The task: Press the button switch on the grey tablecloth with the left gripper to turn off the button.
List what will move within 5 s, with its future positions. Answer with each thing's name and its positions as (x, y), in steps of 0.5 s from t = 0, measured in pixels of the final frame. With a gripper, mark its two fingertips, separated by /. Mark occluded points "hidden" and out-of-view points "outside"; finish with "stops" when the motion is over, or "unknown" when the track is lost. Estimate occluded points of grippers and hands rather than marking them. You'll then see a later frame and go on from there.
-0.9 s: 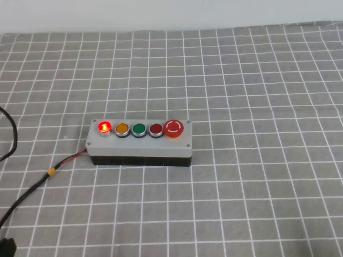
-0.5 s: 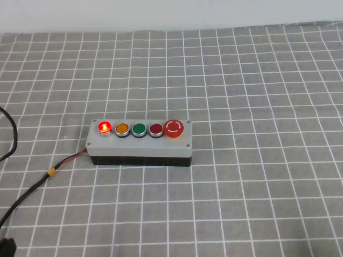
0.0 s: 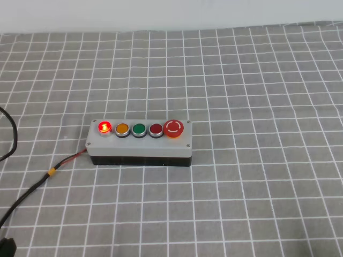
left gripper: (5, 239)/(12, 239) (5, 239)/(12, 239) outside outside outside (74, 116)/(79, 117) (98, 121)/(103, 121) (93, 99)/(98, 99) (85, 82)/(91, 82) outside outside

